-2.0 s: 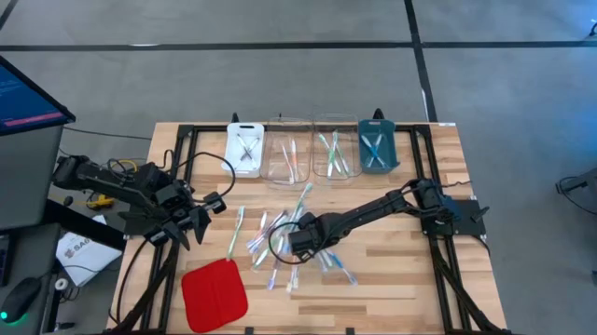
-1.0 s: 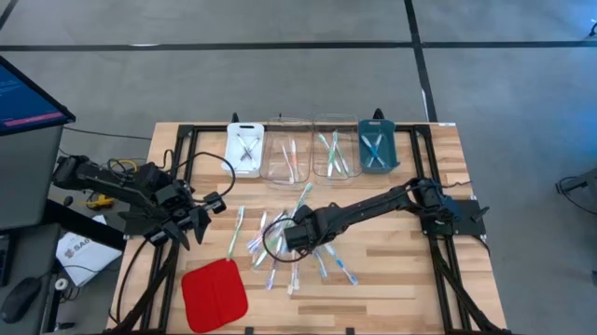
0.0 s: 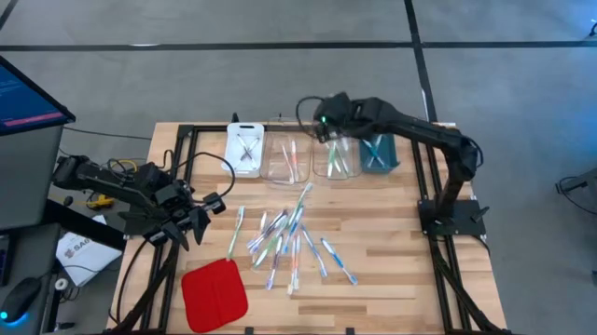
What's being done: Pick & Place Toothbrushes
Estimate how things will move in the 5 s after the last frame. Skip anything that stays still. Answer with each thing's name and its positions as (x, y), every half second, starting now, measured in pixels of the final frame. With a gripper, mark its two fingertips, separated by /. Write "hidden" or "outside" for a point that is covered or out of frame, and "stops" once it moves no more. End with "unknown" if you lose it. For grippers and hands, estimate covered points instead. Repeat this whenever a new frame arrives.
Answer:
robot's left gripper: (198, 245)/(188, 250) (198, 245)/(188, 251) (198, 245)/(188, 250) (199, 244)/(189, 250) (199, 244)/(189, 250) (199, 244)/(189, 250) (199, 244)/(189, 250) (199, 243)/(189, 249) (199, 243)/(189, 249) (201, 241)/(191, 247) (239, 198)/(233, 205)
robot's right gripper: (340, 120)/(340, 120) (335, 128)/(335, 128) (333, 136)/(333, 136) (332, 140)/(333, 139) (325, 141)/(335, 134) (316, 151)/(325, 140) (332, 206)/(340, 191) (332, 236)/(341, 220) (327, 243)/(338, 228) (329, 243)/(338, 227) (365, 215)/(375, 200)

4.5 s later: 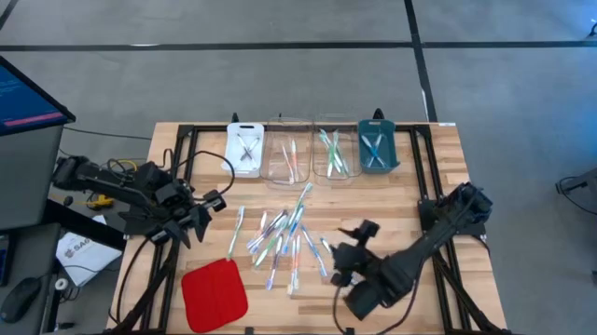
blue and white toothbrush: (340, 262) (340, 262) (340, 262) (340, 262) (340, 262) (340, 262) (340, 262) (340, 262) (340, 261) (344, 254) (356, 222)
robot's left gripper: (201, 241)/(191, 247) (239, 198)/(233, 205) (257, 134)/(257, 140) (259, 154)/(257, 161) (242, 219)/(235, 224) (213, 262)/(203, 265) stops
robot's right gripper: (329, 243)/(338, 227) (365, 215)/(375, 200) (380, 182)/(389, 167) (360, 183)/(369, 171) (326, 245)/(334, 235) (338, 269)/(348, 260) (335, 261)/(347, 249) (332, 262)/(343, 250) (333, 262)/(342, 252) (339, 256)/(339, 256) (351, 222)/(352, 222)

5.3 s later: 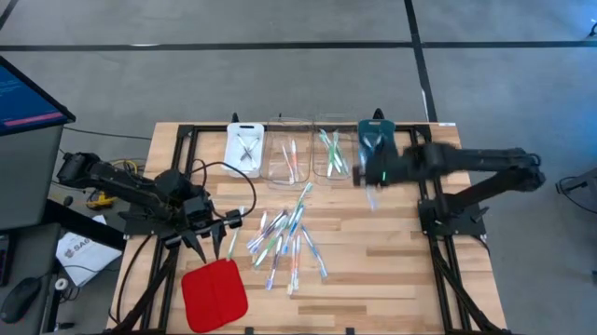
blue and white toothbrush: (368, 181) (371, 152) (375, 144) stops
robot's left gripper: (216, 259)/(206, 263) (216, 260)/(206, 263) (211, 265)/(201, 268) (210, 268)/(199, 271) (210, 268)/(199, 271) (209, 268)/(199, 271) (209, 268)/(199, 271) (210, 268)/(199, 271) (209, 268)/(199, 271) (201, 268)/(190, 270) (189, 273)/(178, 275)
robot's right gripper: (364, 176)/(364, 176) (374, 145)/(375, 145) (379, 137)/(380, 137) (378, 143)/(378, 143) (374, 144)/(378, 145) (371, 139)/(384, 140) (362, 127)/(376, 125) (340, 150)/(353, 143) (328, 210)/(338, 197) (292, 304)/(294, 284) (284, 280)/(291, 263)

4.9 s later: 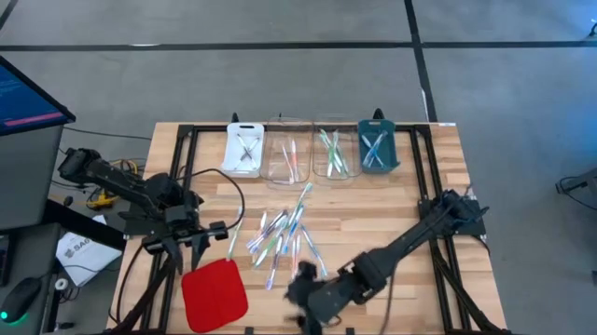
pale blue toothbrush: (313, 251) (313, 251) (314, 251) (317, 250) (330, 233) (352, 190) (374, 147) stops
robot's left gripper: (192, 272)/(181, 274) (176, 277)/(165, 279) stops
robot's right gripper: (281, 317)/(281, 296) (301, 256)/(311, 244) (310, 252)/(316, 244) (313, 253)/(318, 246) (329, 240)/(330, 239) (362, 185)/(362, 185) (379, 136)/(379, 136) (374, 129)/(374, 129) (372, 139)/(372, 139) (369, 138)/(372, 136) (372, 138)/(379, 133)

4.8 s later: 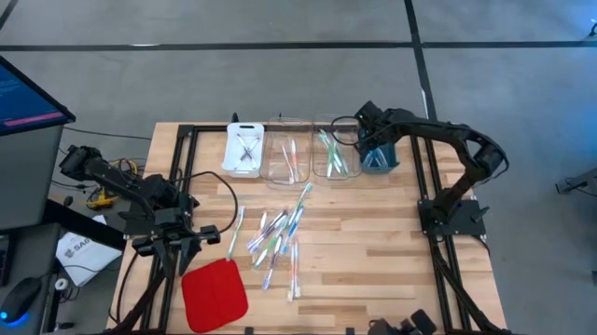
robot's left gripper: (179, 276)/(168, 278) (180, 276)/(169, 278) (182, 275)/(171, 277) (181, 276)/(171, 278) (181, 276)/(171, 278) (182, 275)/(171, 278) (183, 275)/(172, 277) (183, 275)/(172, 277) (184, 274)/(173, 277) (191, 268)/(180, 272) (211, 252)/(201, 256)
robot's right gripper: (371, 141)/(377, 137) (372, 129)/(383, 124) (372, 133)/(372, 133) (367, 135)/(368, 135) (364, 117)/(364, 117) (337, 157)/(337, 157) (311, 223)/(311, 223) (309, 252)/(309, 252) (305, 269)/(305, 269) (301, 287)/(301, 287) (308, 271)/(308, 271)

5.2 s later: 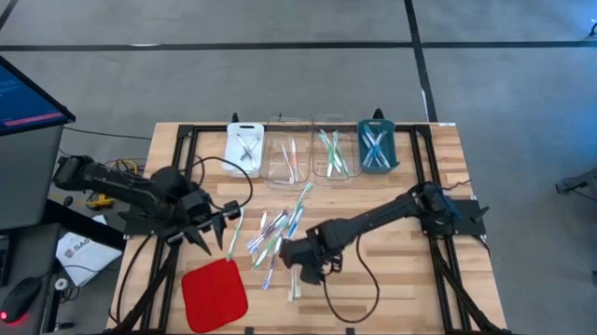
orange toothbrush: (297, 268) (297, 268) (297, 268) (298, 268) (300, 268) (301, 268) (300, 262) (296, 251) (293, 241) (286, 218) (278, 188)
orange and white toothbrush: (293, 273) (293, 273) (293, 273) (293, 272) (294, 272) (295, 272) (292, 271) (287, 269) (282, 267) stops
robot's left gripper: (221, 250)/(211, 255) (225, 254)/(216, 259) (226, 254)/(217, 258) (226, 254)/(217, 258) (227, 257)/(219, 261) (227, 258)/(218, 262) (228, 256)/(219, 261) (228, 256)/(219, 261) (227, 256)/(219, 261) (220, 264)/(211, 268) (217, 270)/(207, 274)
robot's right gripper: (305, 265)/(303, 264) (309, 262)/(301, 260) (305, 265)/(296, 263) (304, 270)/(295, 268) (301, 267)/(291, 264) (304, 271)/(295, 268) (307, 271)/(300, 268) (305, 266)/(305, 266) (303, 255)/(302, 254) (282, 218)/(282, 218) (280, 183)/(279, 183)

